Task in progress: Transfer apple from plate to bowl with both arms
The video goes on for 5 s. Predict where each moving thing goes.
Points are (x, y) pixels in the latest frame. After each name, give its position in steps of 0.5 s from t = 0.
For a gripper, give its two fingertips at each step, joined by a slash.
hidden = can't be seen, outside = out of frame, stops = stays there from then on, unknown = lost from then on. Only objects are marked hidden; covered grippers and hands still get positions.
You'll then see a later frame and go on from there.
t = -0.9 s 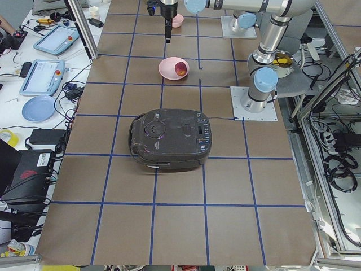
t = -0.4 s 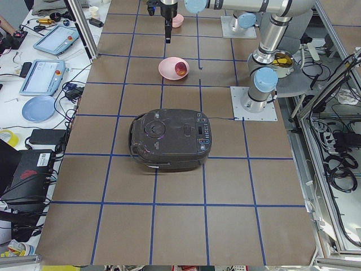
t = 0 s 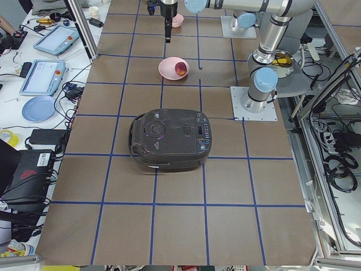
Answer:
red apple: (180, 68) (180, 68) (180, 68) (180, 68) (180, 68) (180, 68) (180, 68) (179, 68) (179, 67) (176, 62) (171, 54)
right gripper: (168, 43)/(168, 41) (169, 44)/(169, 42) (170, 46)/(170, 43) (172, 48)/(172, 45) (175, 56)/(175, 52) (179, 65)/(178, 60) (181, 71)/(181, 65) (181, 71)/(180, 65) (180, 71)/(179, 65) (176, 65)/(176, 59) (172, 57)/(172, 51)

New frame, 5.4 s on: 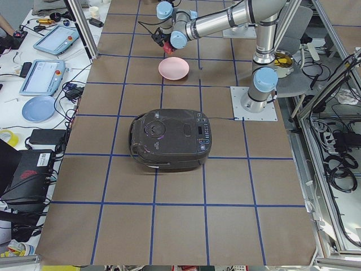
red apple: (168, 48) (169, 43) (170, 38) (170, 37) (171, 38) stops
right gripper: (168, 51)/(169, 45) (168, 45)/(170, 40) (169, 40)/(170, 35) (169, 39)/(171, 34) (170, 40)/(172, 35) (170, 39)/(172, 35) (169, 38)/(171, 33) (171, 33)/(172, 29) (174, 28)/(174, 25) (173, 30)/(173, 27) (173, 32)/(173, 29)

